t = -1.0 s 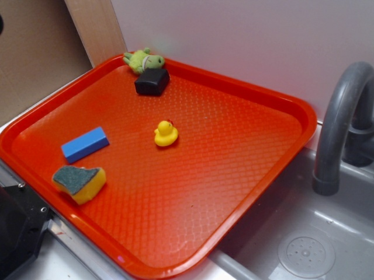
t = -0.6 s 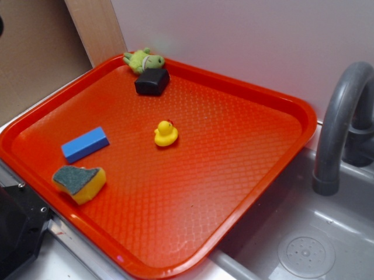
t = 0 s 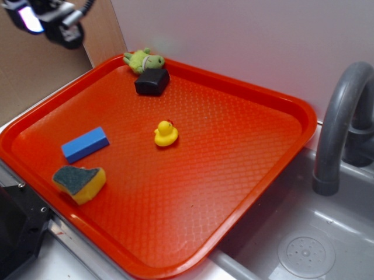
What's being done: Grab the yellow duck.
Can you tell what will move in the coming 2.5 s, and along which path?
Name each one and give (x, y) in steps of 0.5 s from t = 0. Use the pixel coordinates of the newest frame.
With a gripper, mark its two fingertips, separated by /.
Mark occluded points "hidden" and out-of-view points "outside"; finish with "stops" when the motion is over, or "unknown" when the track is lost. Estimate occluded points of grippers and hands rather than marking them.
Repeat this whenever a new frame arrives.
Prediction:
yellow rubber duck: (166, 134) (166, 134) (165, 133) (164, 132) (135, 92) (105, 52)
robot's right gripper: (46, 37)/(71, 51) (109, 88)/(133, 108) (151, 123)/(175, 148) (166, 131)/(184, 152) (146, 120)/(163, 135) (96, 36)/(113, 43)

